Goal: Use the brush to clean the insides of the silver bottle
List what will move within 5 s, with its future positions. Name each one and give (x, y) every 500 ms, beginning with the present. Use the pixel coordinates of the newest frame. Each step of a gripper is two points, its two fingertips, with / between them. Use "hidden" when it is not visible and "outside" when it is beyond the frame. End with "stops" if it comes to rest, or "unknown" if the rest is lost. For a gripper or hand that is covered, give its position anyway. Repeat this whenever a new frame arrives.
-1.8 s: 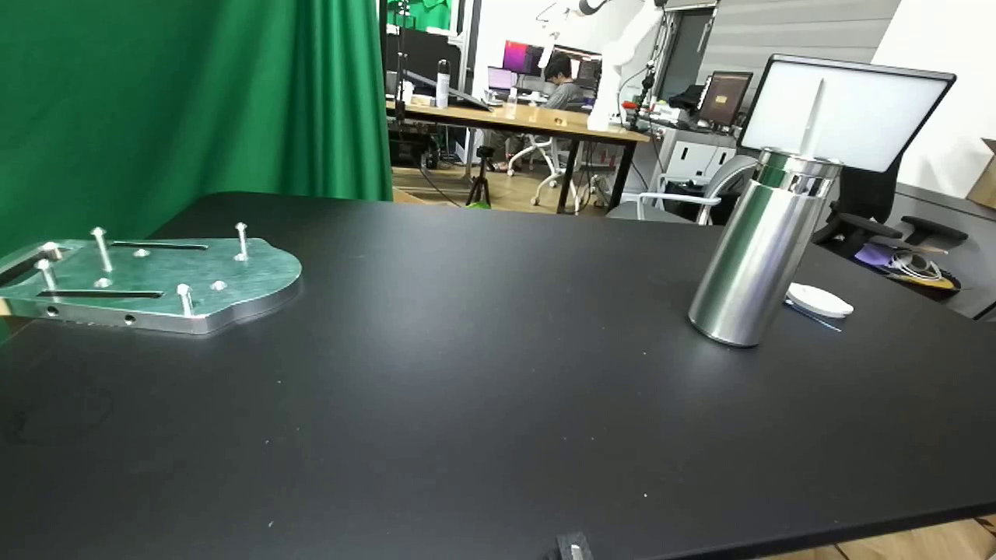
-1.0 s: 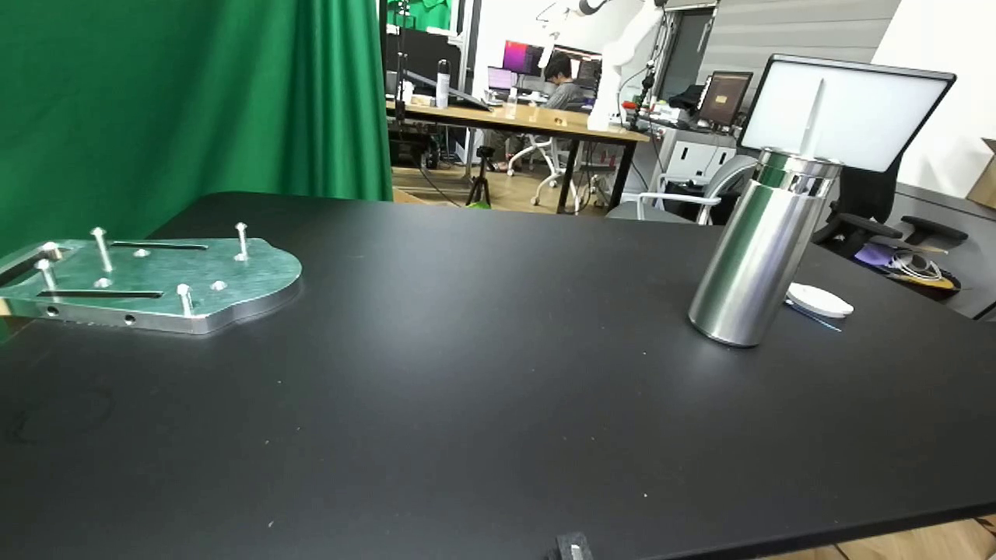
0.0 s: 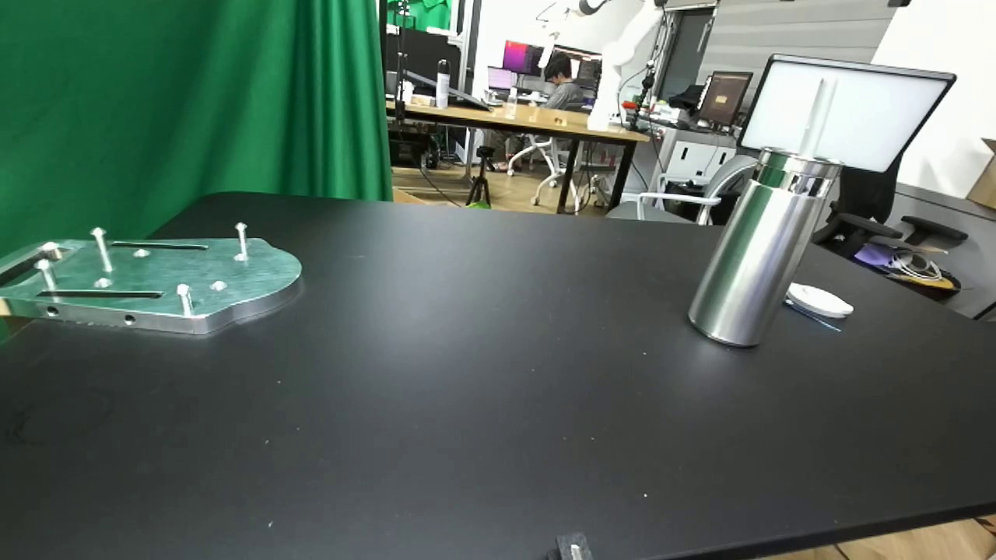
silver bottle: (761, 249) (761, 249) (761, 249) (761, 249) (761, 249) (759, 249) (754, 249) (749, 249) (737, 248) (722, 248) (717, 247)
white bottle brush: (781, 193) (781, 193) (781, 193) (783, 191) (798, 140) (806, 104) (797, 134) (788, 164) (784, 146) (783, 104) (787, 100)
gripper: (891, 8)/(791, 4) (894, 67)/(792, 61) (871, 107)/(781, 101) (841, 116)/(804, 113) (835, 64)/(818, 63) outside outside (875, 86)/(860, 81) (831, 104)/(818, 98) (848, 17)/(834, 11) outside

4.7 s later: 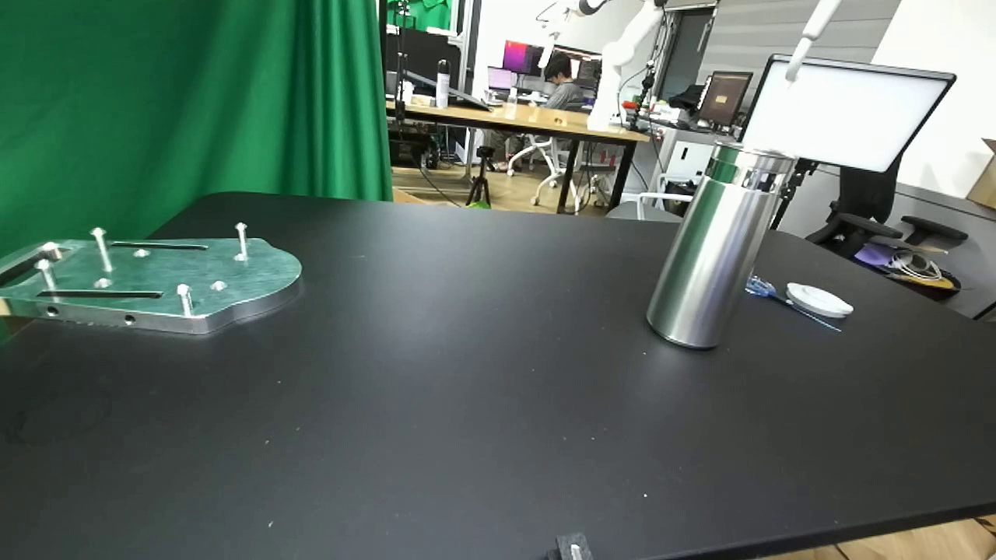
white bottle brush: (786, 84) (786, 116) (766, 174) (763, 174) (773, 109) (783, 94) (768, 143) (753, 185) (753, 117) (765, 92) (750, 144)
gripper: outside (857, 23)/(843, 18) (830, 99)/(818, 94) (821, 100)/(809, 95) (843, 6)/outside (850, 7)/(838, 0) (815, 116)/(803, 111) (806, 112)/(795, 107) (821, 13)/(810, 7) outside (802, 70)/(791, 65)

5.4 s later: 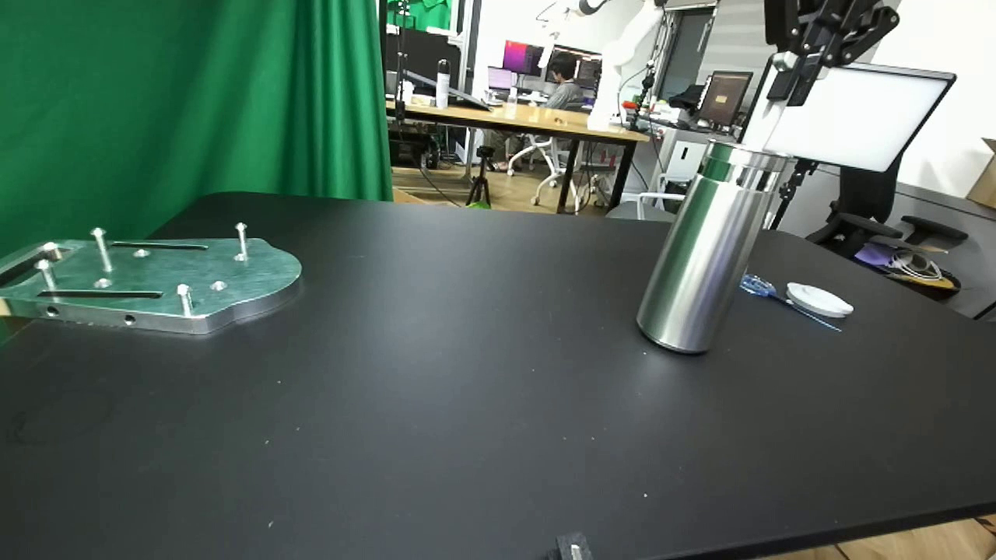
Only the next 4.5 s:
white bottle brush: (738, 185) (732, 167) (744, 98) (747, 119) (750, 135) (748, 117) (745, 100) (740, 98) (729, 127) (718, 157)
gripper: (788, 108)/(777, 103) (783, 84)/(772, 80) outside outside (802, 62)/(791, 57) (794, 85)/(783, 80) (804, 8)/(792, 3) outside (787, 36)/(776, 31) (779, 81)/(756, 71)

